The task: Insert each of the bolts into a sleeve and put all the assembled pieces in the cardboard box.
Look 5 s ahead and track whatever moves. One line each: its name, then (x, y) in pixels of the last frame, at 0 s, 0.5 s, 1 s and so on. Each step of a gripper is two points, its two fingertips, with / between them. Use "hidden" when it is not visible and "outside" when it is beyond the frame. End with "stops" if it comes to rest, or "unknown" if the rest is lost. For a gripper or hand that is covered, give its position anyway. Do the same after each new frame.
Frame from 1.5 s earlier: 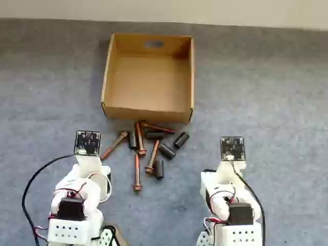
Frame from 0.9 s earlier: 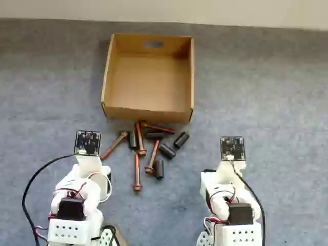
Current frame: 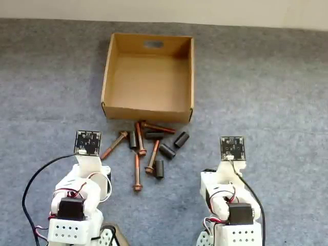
right gripper: (216, 172)/(221, 172) (216, 172)/(221, 172) (216, 172)/(221, 172) (213, 172)/(217, 171) (199, 158)/(204, 157) (200, 135)/(212, 131) (209, 107)/(234, 99) (201, 91)/(228, 84) (187, 129)/(207, 130) (179, 141)/(197, 143) (182, 145)/(200, 147)

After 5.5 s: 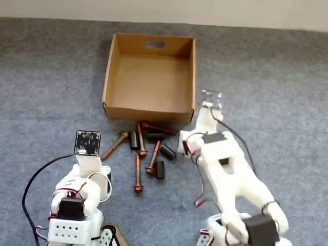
left gripper: (90, 167)/(94, 168) (90, 167)/(94, 168) (90, 167)/(94, 168) (90, 167)/(94, 168) (90, 167)/(94, 168) (90, 167)/(94, 168) (83, 159)/(88, 159) (74, 148)/(80, 149) (61, 125)/(68, 126) (83, 131)/(93, 134) (99, 140)/(111, 145)
right gripper: (186, 149)/(202, 151) (189, 157)/(204, 154) (189, 161)/(203, 156) (188, 167)/(202, 161) (189, 173)/(201, 168) (190, 174)/(200, 170) (190, 172)/(200, 167) (190, 169)/(200, 165) stops

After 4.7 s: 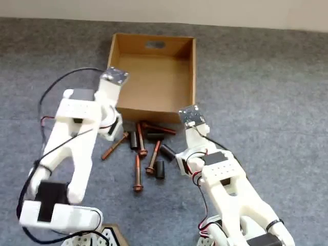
copper hex bolt: (115, 146) (115, 145) (112, 151) (106, 163) (106, 169) (106, 169) (106, 169) (106, 169) (106, 169) (105, 164) (105, 157)
left gripper: (95, 137)/(107, 141) (102, 142)/(114, 147) (104, 149)/(116, 155) (101, 157)/(112, 163) (101, 161)/(113, 166) (102, 162)/(113, 167) (103, 162)/(113, 167) (105, 162)/(111, 166) (106, 162)/(111, 165) (105, 157)/(111, 160) (105, 150)/(110, 153)

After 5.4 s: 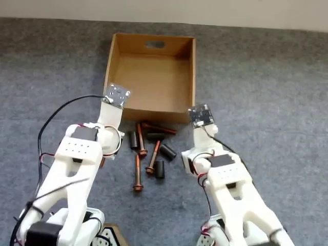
black cylindrical sleeve: hidden hidden hidden (197, 162) hidden (199, 161) (196, 143) (193, 120) (191, 100) (192, 88) (185, 77)
copper hex bolt: (107, 152) (107, 159) (107, 161) (107, 161) (107, 161) (107, 161) hidden hidden hidden (106, 45) (135, 41)
left gripper: (105, 146)/(111, 148) (105, 152)/(112, 154) (105, 155)/(111, 157) (105, 155)/(111, 157) (105, 155)/(111, 157) (105, 155)/(111, 157) (105, 131)/(112, 132) (106, 100)/(113, 101) (104, 70)/(112, 71) (94, 47)/(106, 46) (121, 37)/(134, 37)
right gripper: (195, 164)/(205, 161) (192, 162)/(202, 159) (192, 162)/(202, 159) (192, 165)/(202, 162) (192, 162)/(202, 159) (194, 165)/(204, 161) (192, 145)/(202, 141) (189, 119)/(200, 116) (186, 96)/(198, 94) (185, 84)/(199, 81) (178, 73)/(193, 69)

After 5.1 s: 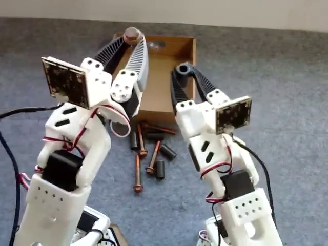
black cylindrical sleeve: (183, 74) (181, 75) (181, 75) (181, 75) (181, 75) (181, 75) (180, 75) (180, 75) hidden (177, 78) hidden
copper hex bolt: (142, 40) (165, 50) (177, 51) (179, 48) (179, 45) (179, 43) (179, 43) (181, 47) (182, 56) (182, 60) (183, 61)
left gripper: (128, 36)/(141, 36) (151, 42)/(165, 42) (164, 43)/(179, 46) (166, 41)/(181, 44) (166, 38)/(181, 40) (166, 36)/(181, 38) (165, 36)/(181, 39) (168, 41)/(183, 43) (170, 48)/(185, 52) (171, 51)/(184, 56) (174, 52)/(187, 58)
right gripper: (176, 71)/(191, 67) (174, 71)/(188, 67) (174, 71)/(188, 68) (174, 71)/(188, 68) (174, 71)/(188, 68) (174, 71)/(188, 68) (173, 71)/(187, 68) (173, 71)/(187, 68) (172, 73)/(187, 69) stops

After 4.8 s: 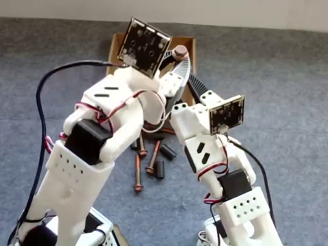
black cylindrical sleeve: hidden hidden hidden hidden hidden (177, 79) (176, 79) (176, 79) (175, 79) (184, 82) (175, 82)
copper hex bolt: (183, 60) (182, 62) (180, 64) (179, 64) (178, 64) (177, 63) (177, 66) (177, 70) (176, 75) (184, 77) (175, 79)
left gripper: (174, 51)/(187, 57) (173, 54)/(185, 59) (170, 55)/(183, 60) (167, 55)/(182, 60) (161, 54)/(179, 60) (155, 54)/(177, 60) (136, 71)/(157, 75) (109, 99)/(127, 102) (81, 128)/(96, 128) (82, 132)/(95, 132) (85, 140)/(97, 141)
right gripper: (171, 74)/(186, 70) (169, 74)/(183, 71) (167, 75)/(181, 72) (167, 75)/(181, 71) (168, 74)/(182, 70) (168, 73)/(183, 69) (168, 73)/(183, 69) (168, 73)/(183, 69) (168, 73)/(183, 69) (176, 77)/(191, 73) (169, 80)/(181, 77)

